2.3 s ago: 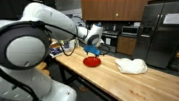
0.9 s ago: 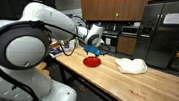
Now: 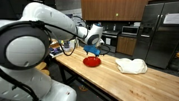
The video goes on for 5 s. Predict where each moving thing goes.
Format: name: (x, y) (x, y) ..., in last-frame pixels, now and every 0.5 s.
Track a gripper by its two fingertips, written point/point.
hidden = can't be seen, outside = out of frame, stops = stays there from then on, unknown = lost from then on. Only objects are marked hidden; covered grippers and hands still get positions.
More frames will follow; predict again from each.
gripper: (95, 58)/(88, 55) (96, 56)/(89, 52) (101, 44)/(95, 40) (110, 35)/(105, 30) (122, 37)/(119, 31) (131, 45)/(129, 38) (127, 55)/(126, 48) (125, 60)/(125, 53) (125, 63)/(126, 57) (121, 66)/(124, 60) (121, 67)/(125, 63)

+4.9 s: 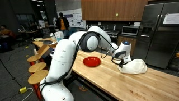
white cloth: (131, 66) (131, 66) (131, 66) (131, 66) (131, 66) (130, 63) (119, 56) (108, 52) (100, 53) (97, 56) (98, 61)
gripper: (122, 67)/(125, 62) (121, 68)/(125, 64) (119, 69)/(124, 64) (119, 68)/(121, 65) (120, 67)/(120, 67) (119, 62)/(120, 61) (112, 50)/(112, 50) (101, 46)/(101, 46) (95, 49)/(94, 49) (93, 55)/(93, 55) (100, 65)/(99, 65)

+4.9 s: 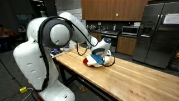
white cloth: (98, 60) (99, 61) (99, 62) (96, 60) (90, 58) (86, 57) (85, 56) (87, 55) (90, 55) (90, 55) (87, 57)
red plate: (92, 61) (92, 62) (91, 62) (90, 61) (88, 59) (88, 59) (88, 59) (88, 59) (88, 59) (88, 59) (85, 59)
gripper: (98, 63)/(97, 62) (102, 69)/(102, 68) (101, 67)/(100, 67) (93, 65)/(93, 65) (83, 56)/(83, 56) (77, 54)/(76, 54) (79, 53)/(78, 53) (77, 52)/(77, 52) (82, 52)/(82, 52) (86, 54)/(86, 54) (79, 60)/(79, 60)

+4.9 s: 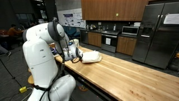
white cloth: (89, 57) (82, 59) (83, 57) (86, 56) (85, 57) (85, 57) (84, 57) (86, 56) (89, 56) stops
red plate: (87, 59) (79, 60) stops
gripper: (82, 59)/(82, 59) (72, 58)/(72, 58) (74, 54)/(74, 54) (79, 56)/(78, 55) (76, 56)/(76, 56) (76, 56)/(76, 56) (76, 57)/(76, 56) (76, 58)/(76, 58) (84, 58)/(84, 58) (86, 59)/(86, 59) (81, 58)/(81, 58)

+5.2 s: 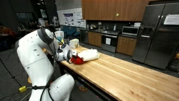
gripper: (77, 58)/(77, 58) (77, 60)/(77, 59) (76, 58)/(74, 55) (80, 55)/(78, 50) (84, 58)/(84, 52) (85, 60)/(86, 54) (84, 59)/(86, 54) (87, 60)/(89, 55) (88, 60)/(90, 57) (85, 58)/(87, 53) (87, 60)/(89, 55)

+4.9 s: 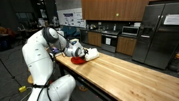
white cloth: (89, 54) (89, 54) (89, 54) (87, 54) (85, 54) (84, 55) (83, 55) (81, 55) stops
red plate: (79, 59) (79, 59) (79, 59) (78, 59) (75, 59) (72, 59) stops
gripper: (86, 59)/(88, 54) (89, 60)/(90, 58) (89, 60)/(89, 59) (85, 58)/(85, 58) (78, 58)/(78, 58) (78, 59)/(78, 59) (80, 59)/(80, 59) (75, 59)/(75, 59) (81, 56)/(81, 56) (80, 57)/(79, 57) (77, 57)/(77, 57)

